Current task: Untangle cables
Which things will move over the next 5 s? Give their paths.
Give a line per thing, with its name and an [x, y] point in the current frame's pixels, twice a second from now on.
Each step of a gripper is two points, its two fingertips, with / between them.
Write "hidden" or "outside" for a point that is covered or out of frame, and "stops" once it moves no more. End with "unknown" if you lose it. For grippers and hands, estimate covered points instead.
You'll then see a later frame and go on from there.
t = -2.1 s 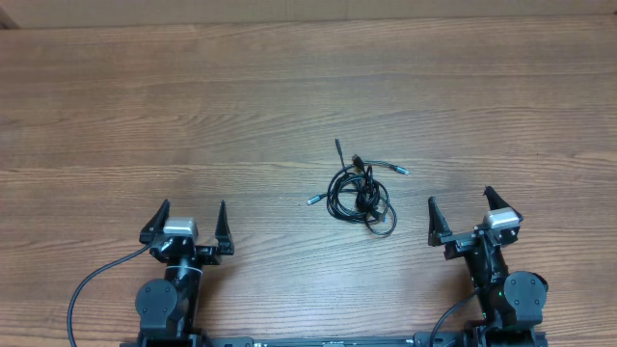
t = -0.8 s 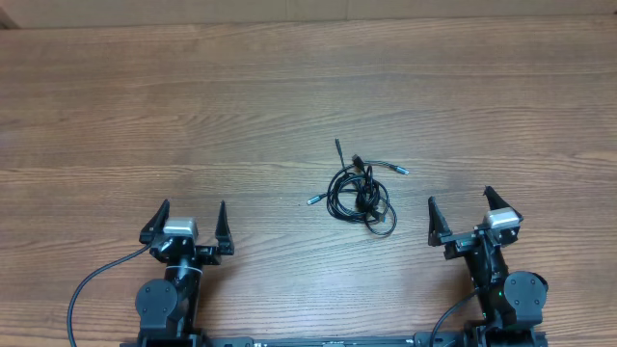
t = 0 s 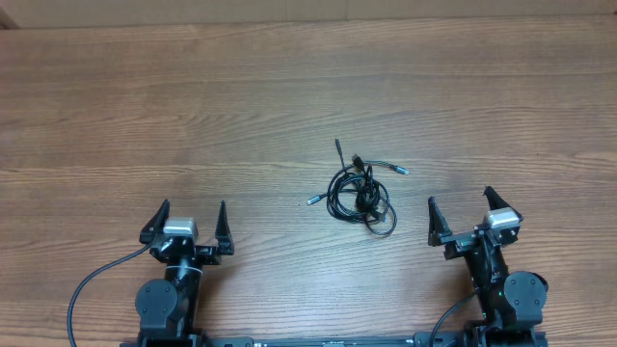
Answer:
robot's left gripper: [170, 202]/[222, 204] [170, 202]/[222, 204] [177, 201]/[228, 206] [177, 203]/[229, 209] [177, 188]/[229, 194] [179, 175]/[230, 179] stops

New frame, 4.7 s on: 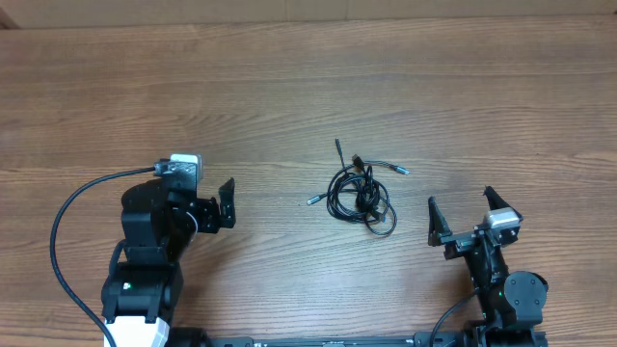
robot's left gripper: [181, 178]/[231, 182] [184, 183]/[233, 186] [175, 174]/[226, 175] [221, 169]/[266, 182] [237, 171]/[280, 185] [238, 171]/[281, 185] [238, 171]/[281, 185] [238, 171]/[280, 185] [238, 172]/[280, 186] [238, 174]/[280, 188] [265, 171]/[304, 188]

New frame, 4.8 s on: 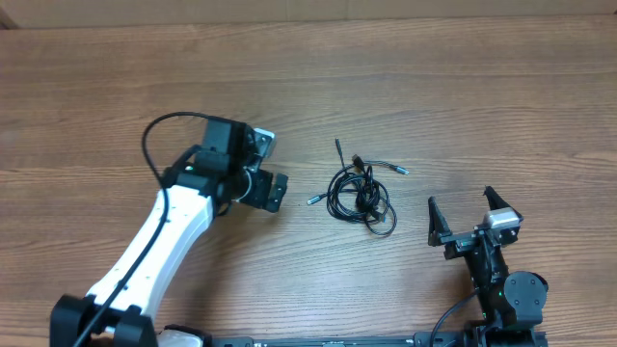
tangled black cables: [361, 193] [361, 193] [361, 193] [361, 193] [361, 193] [362, 194] [362, 188] [353, 177] [343, 164] [352, 160] [367, 147]
robot's left gripper: [245, 175]/[286, 190] [298, 158]/[336, 175] [316, 178]/[350, 192] [315, 183]/[349, 194] [317, 191]/[347, 199] [331, 194]/[337, 195] [337, 190]/[337, 190] [322, 125]/[322, 125] [321, 140]/[321, 140] [339, 147]/[339, 148] [350, 128]/[350, 128]
robot's right gripper: [432, 199]/[483, 188] [432, 199]/[483, 188] [432, 199]/[483, 188] [432, 199]/[483, 188] [432, 199]/[483, 188] [432, 199]/[483, 188] [432, 199]/[483, 188] [432, 199]/[483, 188] [432, 199]/[483, 188] [422, 204]/[471, 189] [421, 210]/[464, 194]

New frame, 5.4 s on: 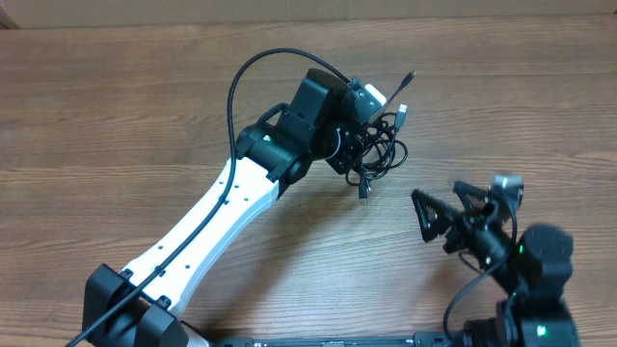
tangled black cables: [376, 147] [380, 151] [382, 169] [386, 182] [396, 183] [397, 179] [384, 178] [374, 181] [345, 175] [288, 167] [301, 162]
robot's left gripper: [360, 133]/[360, 133] [366, 137]/[366, 137] [369, 153]/[369, 154] [374, 164]/[374, 164] [393, 170]/[393, 170] [389, 164]/[389, 165] [333, 156]/[333, 157] [311, 160]/[311, 160] [272, 155]/[272, 155] [245, 146]/[245, 146] [291, 136]/[291, 136]
robot's right gripper: [414, 194]/[453, 184] [392, 186]/[422, 176] [393, 182]/[414, 176] [395, 178]/[412, 175] [401, 178]/[410, 178] [405, 179]/[405, 179] [406, 181]/[406, 181] [406, 184]/[406, 184] [413, 183]/[413, 183] [420, 175]/[440, 188] [411, 169]/[442, 183]

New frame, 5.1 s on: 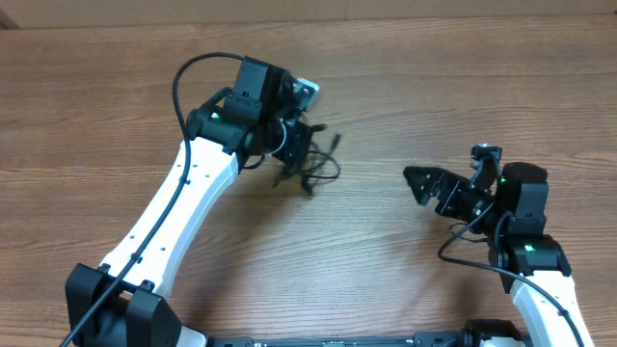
tangled black cables: [307, 161] [364, 177] [372, 167] [380, 163] [386, 169] [393, 174] [396, 177] [392, 177] [392, 180] [397, 188] [401, 190]
robot's left gripper: [306, 139]/[306, 139] [349, 153]/[349, 153] [351, 142]/[351, 142] [369, 150]/[369, 150] [387, 165]/[387, 165] [389, 167]/[389, 168] [390, 168]/[390, 168] [387, 159]/[387, 159] [388, 165]/[388, 166] [390, 173]/[390, 173] [402, 185]/[402, 185]
robot's right gripper: [406, 172]/[437, 181] [398, 184]/[428, 179] [395, 184]/[423, 176] [392, 187]/[417, 177] [393, 186]/[416, 177] [395, 185]/[412, 177] [400, 182]/[403, 181] [395, 185]/[407, 178] [389, 193]/[412, 171] [391, 197]/[412, 163] [399, 180]/[399, 179]

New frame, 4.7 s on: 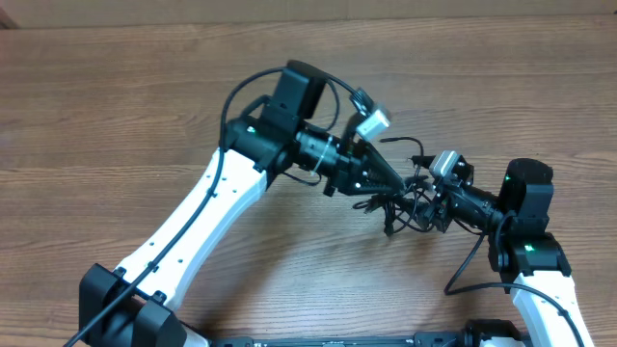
tangled black cables: [400, 197] [402, 186] [403, 176] [405, 166] [401, 169] [398, 185] [396, 188] [393, 179] [382, 168] [374, 160] [395, 158]
robot's left gripper: [402, 186]/[402, 186] [392, 170]/[392, 173] [346, 140]/[373, 160] [353, 141]/[374, 167] [362, 138]/[377, 169] [368, 136]/[381, 169] [387, 160]/[388, 161] [386, 159]/[386, 160] [376, 152]/[376, 153] [369, 144]/[369, 144] [392, 139]/[392, 140]
robot's right gripper: [391, 194]/[410, 160] [398, 180]/[398, 180] [399, 169]/[399, 169] [400, 166]/[400, 166] [396, 171]/[396, 171] [391, 185]/[391, 185] [389, 189]/[389, 189] [391, 184]/[393, 182] [391, 182]/[406, 170] [397, 173]/[400, 171] [395, 171]/[400, 170]

